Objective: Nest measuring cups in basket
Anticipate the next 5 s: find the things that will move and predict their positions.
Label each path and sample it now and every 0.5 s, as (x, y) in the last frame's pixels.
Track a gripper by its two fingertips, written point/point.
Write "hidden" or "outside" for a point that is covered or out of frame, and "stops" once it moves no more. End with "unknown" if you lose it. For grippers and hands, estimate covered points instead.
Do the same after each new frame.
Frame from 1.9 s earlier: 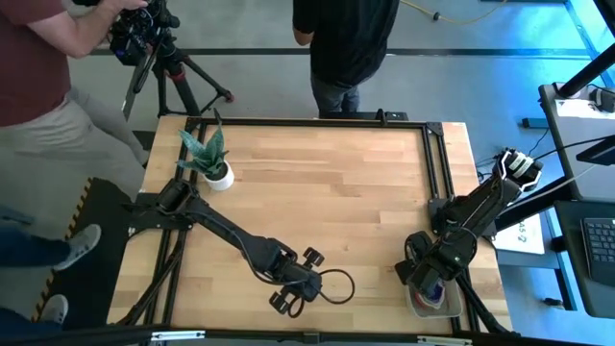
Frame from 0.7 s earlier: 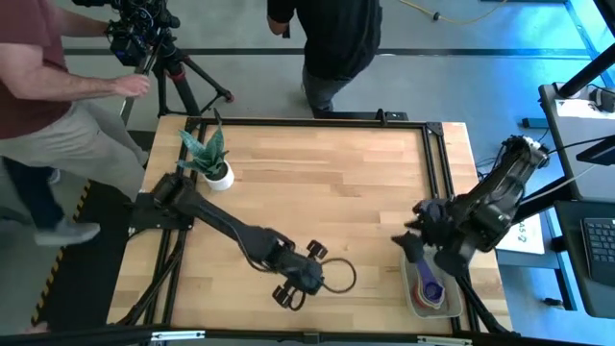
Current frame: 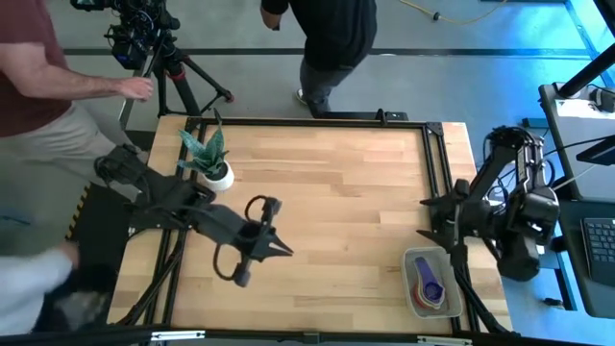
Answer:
robot's left gripper: (294, 253)/(293, 254) (291, 253)/(290, 254) (280, 238)/(279, 239) (280, 239)/(280, 240) (272, 220)/(271, 221) (274, 213)/(274, 214) (272, 217)/(272, 218) (279, 211)/(278, 212) (279, 203)/(279, 203) (277, 209)/(277, 209) (282, 201)/(282, 201)
robot's right gripper: (416, 231)/(419, 203) (427, 219)/(427, 192) (419, 224)/(420, 201) (419, 223)/(419, 199) (423, 212)/(422, 190) (420, 192)/(417, 175) (420, 202)/(418, 185) (412, 211)/(412, 194) (404, 225)/(406, 208) (374, 247)/(370, 232) (375, 213)/(372, 205)

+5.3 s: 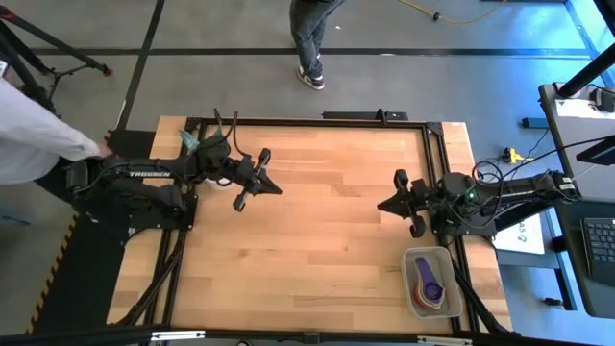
robot's left gripper: (282, 193)/(282, 193) (275, 191)/(275, 191) (264, 193)/(264, 193) (251, 205)/(251, 205) (244, 207)/(244, 207) (243, 204)/(243, 204) stops
robot's right gripper: (377, 207)/(376, 205) (382, 201)/(382, 201) (380, 202)/(380, 202) (380, 198)/(380, 198) (379, 194)/(379, 194) (387, 181)/(387, 181) (389, 187)/(389, 187) (388, 190)/(388, 190) (386, 196)/(386, 196) stops

